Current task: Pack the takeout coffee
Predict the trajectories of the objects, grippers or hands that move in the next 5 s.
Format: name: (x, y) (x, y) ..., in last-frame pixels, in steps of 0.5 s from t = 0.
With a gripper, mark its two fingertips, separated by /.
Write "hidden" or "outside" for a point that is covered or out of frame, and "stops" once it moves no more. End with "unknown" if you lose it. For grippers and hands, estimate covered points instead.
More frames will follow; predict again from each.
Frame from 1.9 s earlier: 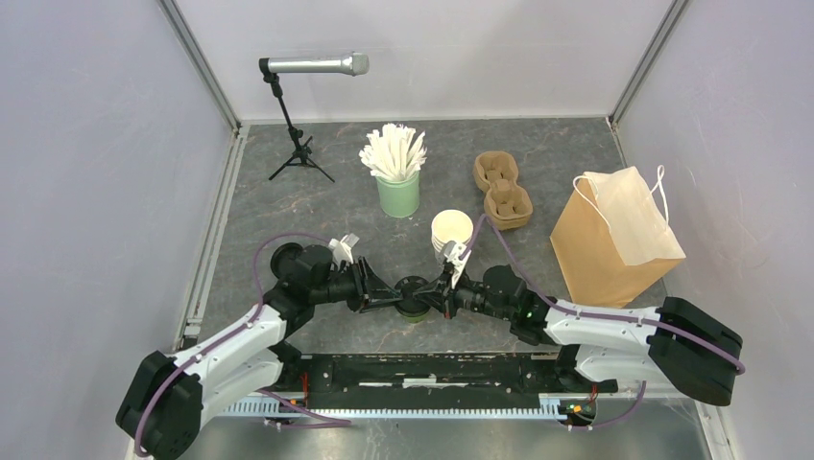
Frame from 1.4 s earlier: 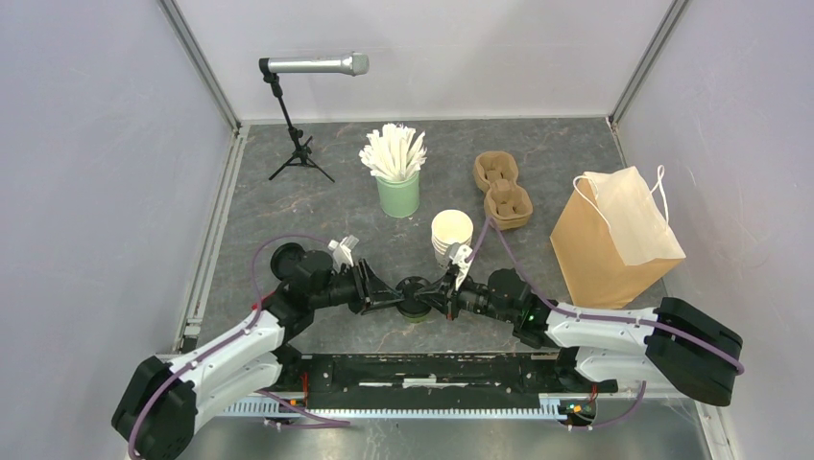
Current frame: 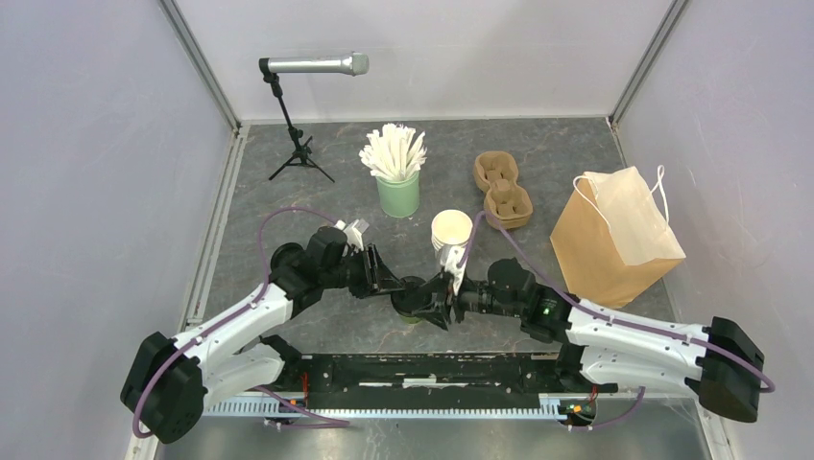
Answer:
robot's right gripper: (412, 314)/(418, 291) (423, 334)/(418, 311) (420, 329)/(414, 312) (417, 326)/(413, 312) (413, 322)/(412, 315) (411, 325)/(410, 318) (401, 328)/(400, 320) (398, 329)/(396, 321) (412, 336)/(410, 322) (418, 327)/(419, 317) (415, 316)/(417, 308)

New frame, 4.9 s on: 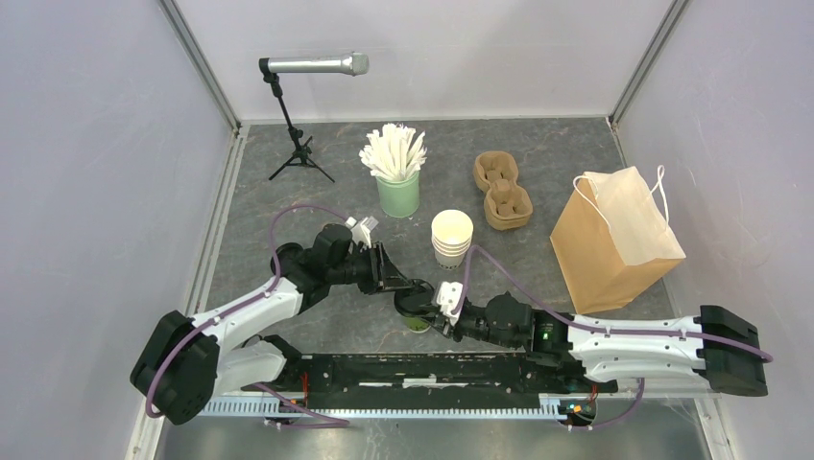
robot's left gripper: (404, 286)/(411, 284) (405, 289)/(411, 288) (399, 293)/(413, 289) (388, 319)/(399, 309) (394, 319)/(404, 308) (399, 323)/(406, 315) (402, 318)/(406, 313) (399, 315)/(407, 308) (391, 305)/(405, 298) (394, 299)/(406, 295) (390, 293)/(406, 290)
robot's right gripper: (416, 316)/(418, 308) (412, 310)/(414, 304) (415, 313)/(417, 309) (413, 314)/(416, 309) (411, 314)/(414, 309) (410, 314)/(412, 309) (413, 314)/(415, 310) (409, 312)/(414, 303) (419, 299)/(430, 286) (427, 297)/(433, 291) (426, 295)/(436, 286)

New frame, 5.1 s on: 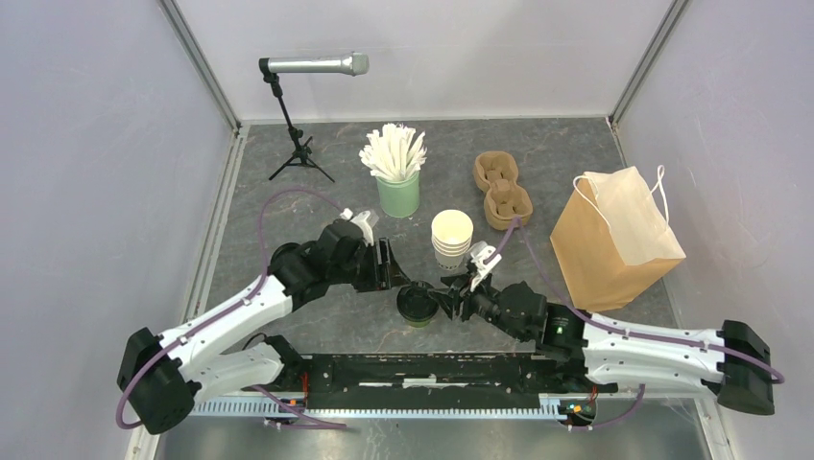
green cup with black lid: (417, 305) (417, 305) (417, 304) (409, 299) (389, 288) (372, 276) (373, 268) stops
robot's left gripper: (390, 283)/(408, 281) (387, 283)/(405, 286) (363, 265)/(382, 267) (350, 274)/(371, 276) (334, 272)/(357, 273) (310, 266)/(334, 264) (310, 267)/(335, 265) (312, 268)/(337, 266) (314, 269)/(339, 268) (314, 269)/(339, 268) (325, 266)/(349, 265)
robot's right gripper: (428, 290)/(440, 279) (437, 288)/(452, 273) (423, 294)/(435, 277) (423, 289)/(428, 283) (401, 282)/(404, 278) (376, 257)/(378, 255) (375, 257)/(385, 246) (409, 231)/(419, 220) (428, 234)/(433, 229) (433, 231)/(433, 231) (439, 223)/(439, 223)

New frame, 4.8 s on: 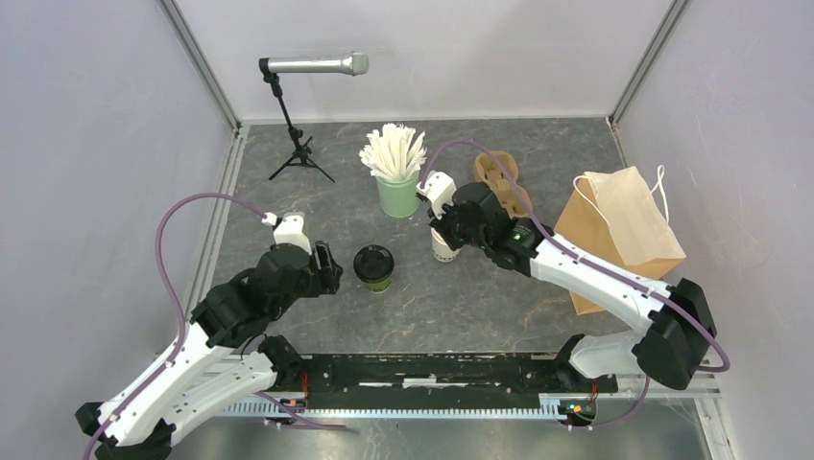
white paper cup: (445, 229) (451, 226) (453, 225) (453, 225) (453, 225) (453, 225) (454, 228) (456, 229) (458, 222) (461, 215) (443, 257)
robot's left gripper: (314, 269)/(340, 268) (391, 247)/(407, 242) (429, 234)/(442, 227) (427, 229)/(440, 223) (431, 234)/(443, 228) (429, 233)/(441, 227) (434, 236)/(445, 230) (434, 240)/(445, 234) (433, 240)/(445, 234) (422, 232)/(436, 225) (330, 230)/(361, 216)
robot's right gripper: (437, 226)/(437, 226) (450, 231)/(450, 231) (449, 232)/(449, 232) (449, 233)/(449, 233) (449, 232)/(449, 232) (449, 233)/(449, 233) (449, 236)/(449, 236) (449, 235)/(449, 235) (447, 216)/(447, 216) (456, 212)/(456, 212) (439, 258)/(439, 258)

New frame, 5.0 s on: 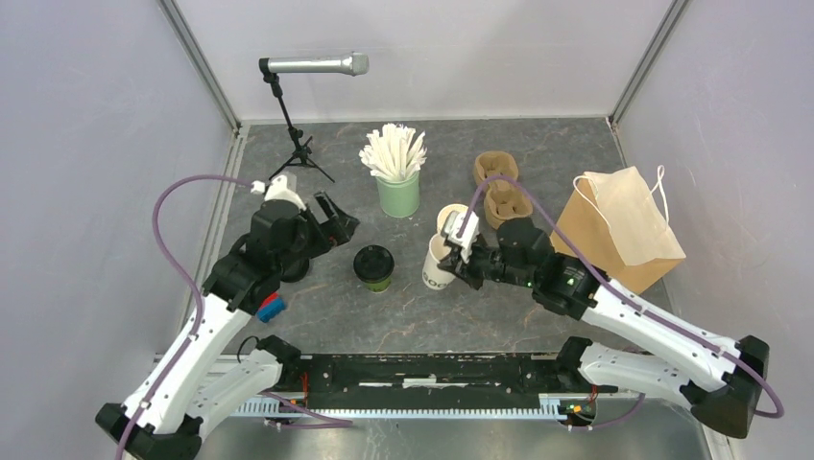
white paper cup: (440, 263) (432, 291) hidden (434, 288) stops
black plastic lid: (291, 263) (291, 263) (291, 263) (291, 263) (289, 266) (292, 266) (292, 261) (331, 243) (366, 259) (388, 275) (396, 276)
robot's left gripper: (325, 234)/(355, 220) (288, 266)/(314, 246) (285, 268)/(307, 250) (289, 269)/(311, 253) (297, 264)/(305, 259) (299, 254)/(299, 254) (297, 248)/(297, 248) (333, 230)/(333, 230) (361, 259)/(361, 259) (385, 274)/(385, 274) (388, 272)/(388, 272)
robot's right gripper: (438, 264)/(438, 264) (427, 298)/(428, 297) (423, 304)/(426, 292) (422, 300)/(438, 261) (431, 291)/(452, 253) (431, 293)/(452, 254) (427, 294)/(448, 257) (423, 288)/(444, 248) (414, 307)/(427, 262) (409, 301)/(419, 262) (404, 301)/(417, 257)

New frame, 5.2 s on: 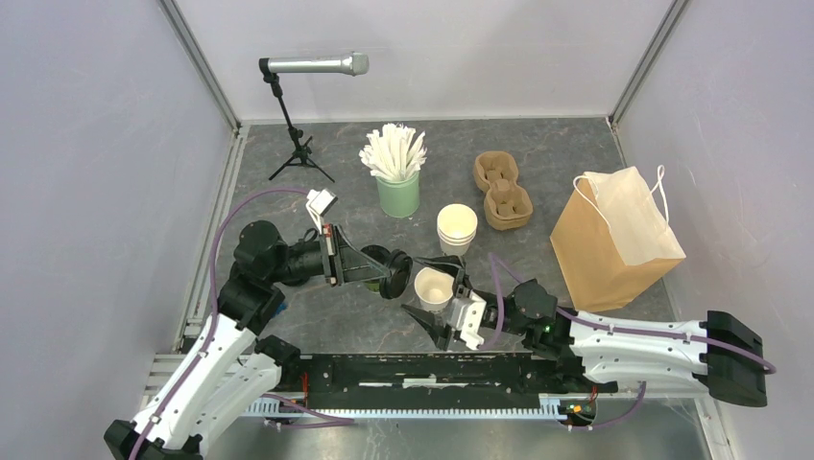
black plastic lid: (397, 274) (398, 277) (398, 277) (398, 277) (413, 267) (418, 263) hidden hidden hidden hidden hidden
robot's left gripper: (389, 271)/(389, 271) (391, 273)/(391, 273) (392, 273)/(392, 273) (392, 274)/(393, 274) (385, 261)/(397, 263) (322, 251)/(353, 258) (290, 251)/(324, 255) stops
robot's right gripper: (400, 306)/(411, 262) (398, 303)/(411, 259) (396, 303)/(408, 262) (397, 300)/(407, 264) (413, 288)/(428, 252) (422, 287)/(438, 250) (433, 291)/(447, 257) (431, 294)/(443, 261) stops

